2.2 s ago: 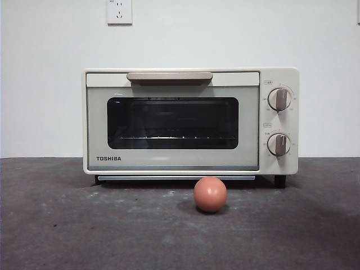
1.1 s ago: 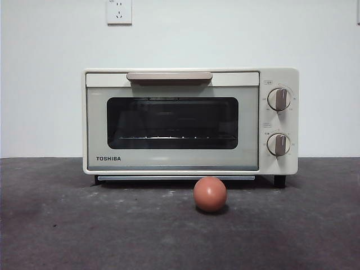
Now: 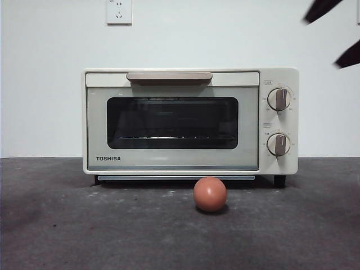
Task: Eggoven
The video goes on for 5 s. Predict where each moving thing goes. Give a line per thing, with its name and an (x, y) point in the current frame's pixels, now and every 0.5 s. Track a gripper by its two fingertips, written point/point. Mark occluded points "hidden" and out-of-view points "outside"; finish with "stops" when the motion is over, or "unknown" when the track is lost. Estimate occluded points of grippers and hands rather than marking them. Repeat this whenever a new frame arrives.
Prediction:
brown egg: (210, 195) (210, 195) (210, 195) (210, 195) (211, 194) (227, 135) (276, 20) hidden hidden hidden hidden
left gripper: outside outside outside outside outside outside (104, 26)/(107, 22) (135, 53)/(137, 50) (150, 73)/(153, 70) (158, 74)/(161, 71) (180, 80)/(183, 77)
right gripper: (304, 22)/(335, 66) (205, 121)/(246, 136) (188, 179)/(231, 185) (187, 200)/(230, 204) (188, 202)/(227, 205) (204, 143)/(241, 147) (248, 22)/(282, 37) outside outside outside outside

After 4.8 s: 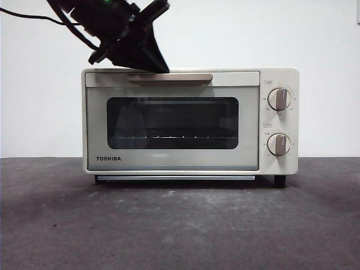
brown egg: hidden hidden (326, 1) (277, 24) (224, 76) (212, 119) (217, 132) stops
toaster oven door: (173, 121) (171, 124) (168, 174) (167, 183) stops
left gripper: (166, 74)/(169, 71) (197, 89)/(201, 84) (207, 120)/(212, 115) (139, 37)/(144, 32) (26, 12)/(31, 7) outside outside outside outside outside (30, 71)/(33, 66)
right gripper: outside outside (302, 1)/(332, 10) (250, 32)/(285, 38) (202, 77)/(236, 83) (193, 122)/(224, 126) (199, 135)/(229, 138) (199, 140)/(229, 142) (196, 140)/(230, 143) (201, 118)/(235, 122) (255, 26)/(286, 37)

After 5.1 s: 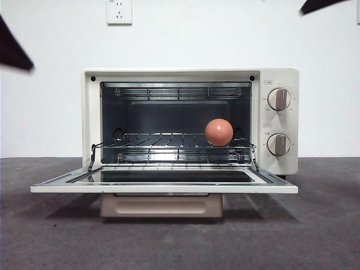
brown egg: (219, 132) (219, 132) (219, 132) hidden (215, 124) (214, 127) stops
toaster oven door: (167, 183) (167, 183) (168, 182) (170, 138) (173, 122) stops
left gripper: (30, 71)/(33, 66) (55, 173)/(58, 169) (66, 199)/(69, 194) (87, 163)/(90, 158) (97, 120)/(98, 116) (90, 89)/(92, 85) (63, 55)/(65, 50) (33, 29)/(36, 22) (28, 24)/(31, 18) (28, 23)/(31, 16) outside
right gripper: (270, 0)/(301, 13) outside outside outside outside outside outside (301, 25)/(311, 31) (305, 35)/(309, 40) stops

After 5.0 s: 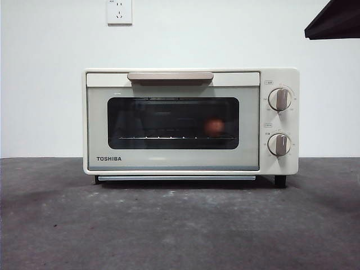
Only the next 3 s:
right gripper: (305, 34)/(309, 39) (305, 34)/(309, 39) (305, 34)/(309, 39) (305, 34)/(309, 39) (305, 34)/(309, 39) (334, 21)/(339, 26) outside

